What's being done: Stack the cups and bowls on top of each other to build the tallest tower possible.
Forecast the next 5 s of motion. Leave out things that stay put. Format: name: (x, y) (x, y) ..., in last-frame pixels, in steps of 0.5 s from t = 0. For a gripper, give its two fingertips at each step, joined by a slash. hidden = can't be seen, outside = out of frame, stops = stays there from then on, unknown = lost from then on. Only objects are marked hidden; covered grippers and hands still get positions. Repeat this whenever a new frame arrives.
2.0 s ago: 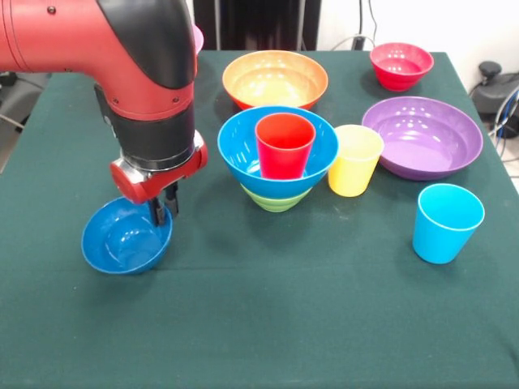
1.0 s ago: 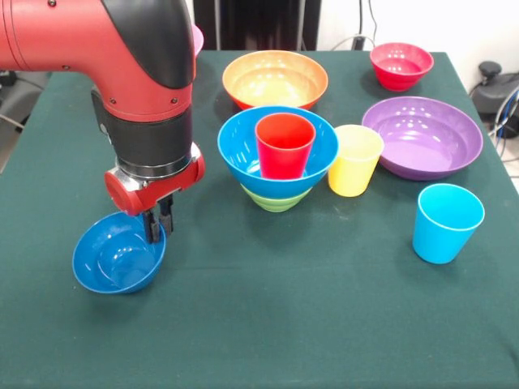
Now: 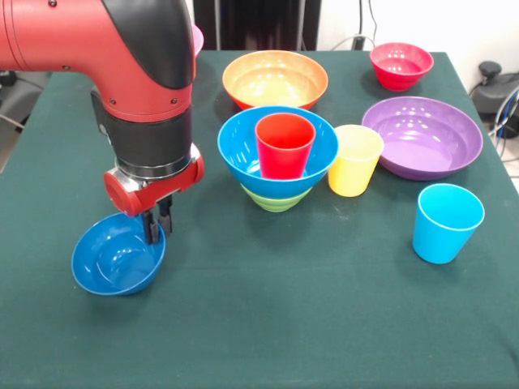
small blue bowl: (118, 254) (118, 254) (118, 255) (118, 255) (114, 251) (102, 226) (82, 174) (92, 124) (151, 74) (207, 45) (261, 50)
gripper: (165, 236)/(164, 236) (164, 236)/(164, 237) (164, 237)/(164, 237) (163, 237)/(163, 237) (163, 236)/(163, 237) (152, 217)/(152, 217) (141, 164)/(141, 164) (132, 116)/(132, 116) (191, 61)/(191, 61) (232, 17)/(232, 17) (284, 21)/(284, 21)

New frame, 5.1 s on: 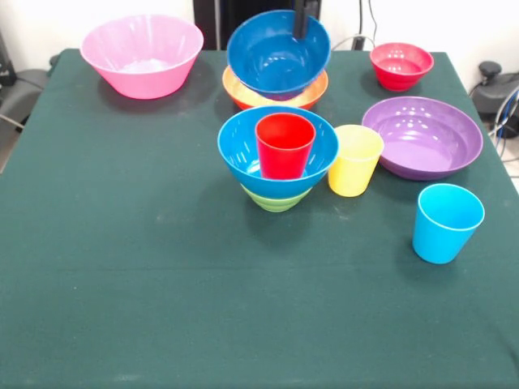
small blue bowl: (278, 55) (292, 69) (276, 67) (290, 77) (313, 84) (316, 73) (300, 72) (281, 84) (268, 103) (264, 119) (292, 118)
red cup: (285, 148) (285, 148) (285, 148) (285, 148) (285, 148) (285, 148) (285, 148) (285, 148) (281, 149) (272, 152) (285, 153)
gripper: (308, 31)/(308, 31) (321, 47)/(321, 47) (305, 44)/(305, 44) (319, 57)/(319, 57) (345, 63)/(345, 63) (343, 52)/(343, 52) (328, 53)/(328, 53) (312, 68)/(312, 68) (292, 90)/(292, 90) (292, 105)/(292, 105) (317, 103)/(317, 103)

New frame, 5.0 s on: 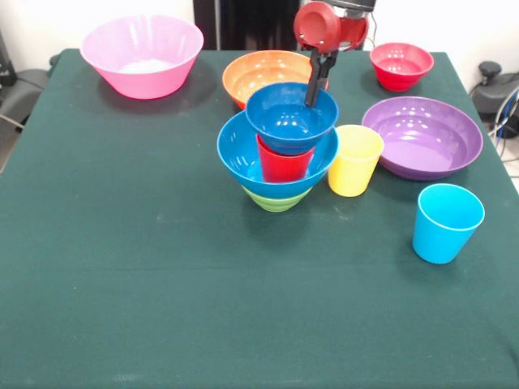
small blue bowl: (292, 118) (293, 116) (277, 117) (263, 117) (263, 117) (262, 117) (258, 118) (258, 119) (262, 120) (267, 121) (270, 122)
red cup: (285, 153) (286, 152) (278, 152) (272, 152) (272, 152) (271, 152) (269, 152) (270, 152) (271, 153) stops
gripper: (317, 103)/(317, 103) (323, 101)/(323, 101) (298, 104)/(298, 104) (291, 105)/(291, 105) (291, 105)/(291, 105) (291, 105)/(291, 105) (287, 106)/(287, 106) (287, 107)/(287, 107) (291, 108)/(291, 108) (297, 109)/(297, 109) (300, 109)/(300, 109)

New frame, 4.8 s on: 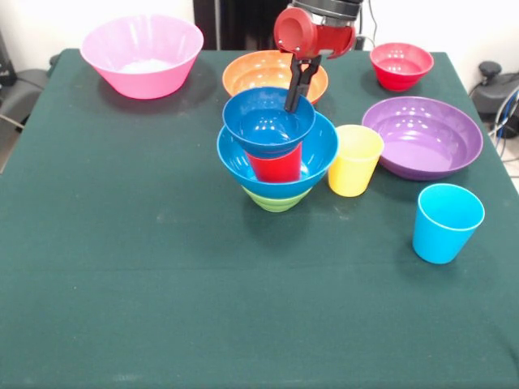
small blue bowl: (269, 122) (270, 122) (272, 122) (275, 122) (280, 120) (283, 119) (283, 119) (281, 120) (278, 124) stops
gripper: (298, 109)/(298, 109) (300, 109)/(300, 109) (302, 109)/(302, 109) (307, 110)/(307, 110) (309, 109)/(309, 109) (314, 107)/(314, 107) (314, 107)/(314, 107) (316, 106)/(311, 107) (323, 105)/(303, 108) (321, 103)/(301, 106) (315, 78)/(293, 80)

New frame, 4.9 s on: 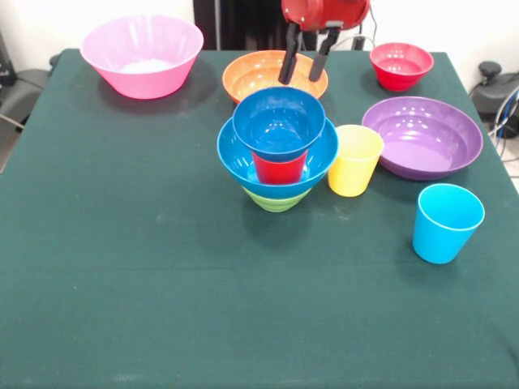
gripper: (315, 78)/(293, 80) (317, 58)/(294, 58) (294, 57)/(266, 56) (232, 46)/(198, 45) (178, 58)/(138, 57) (165, 83)/(124, 85) (170, 94)/(131, 99) (167, 86)/(127, 93) (143, 74)/(104, 82) (112, 58)/(73, 69) (100, 68)/(67, 87)

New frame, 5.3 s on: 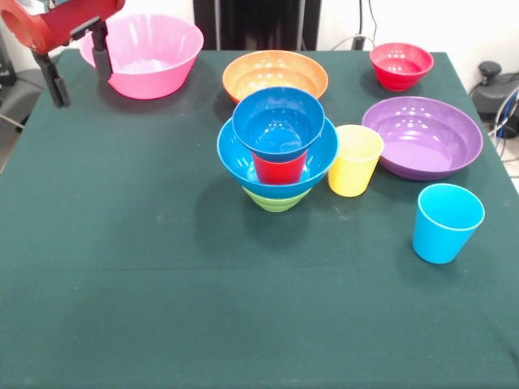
gripper: (108, 78)/(77, 98) (105, 60)/(74, 79) (104, 31)/(69, 49) (163, 33)/(135, 53) (241, 27)/(220, 47) (310, 22)/(295, 40) (372, 33)/(356, 50) (387, 38)/(370, 54) (395, 48)/(378, 62) (404, 82)/(386, 97) (411, 115)/(391, 132)

